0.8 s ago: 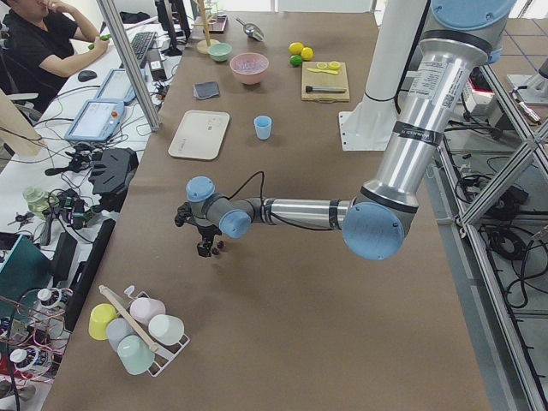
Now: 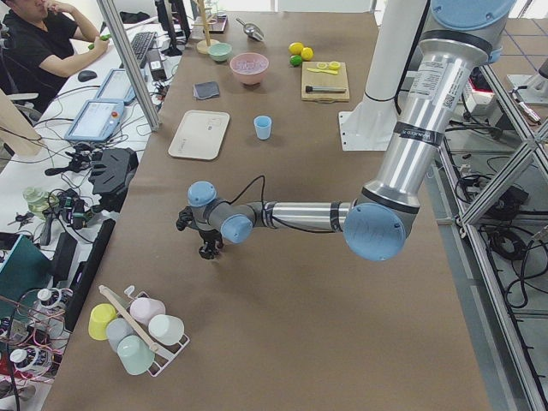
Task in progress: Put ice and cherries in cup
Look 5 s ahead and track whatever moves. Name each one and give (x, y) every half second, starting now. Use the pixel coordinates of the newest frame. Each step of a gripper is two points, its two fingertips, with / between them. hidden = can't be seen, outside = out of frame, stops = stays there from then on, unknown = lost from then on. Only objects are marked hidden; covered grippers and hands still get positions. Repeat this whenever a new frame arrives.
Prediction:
pair of dark cherries: (218, 247) (211, 244) (218, 210) (233, 158) (251, 124) (259, 117) (261, 121) (262, 125) hidden hidden hidden
robot's left gripper: (212, 258)/(219, 245) (213, 251)/(216, 245) (204, 217)/(207, 210) (228, 161)/(228, 154) (252, 123)/(251, 117) (258, 118)/(256, 112) (262, 122)/(258, 106) (251, 133)/(249, 116) (201, 188)/(203, 167) (177, 262)/(185, 232) (223, 292)/(229, 259)

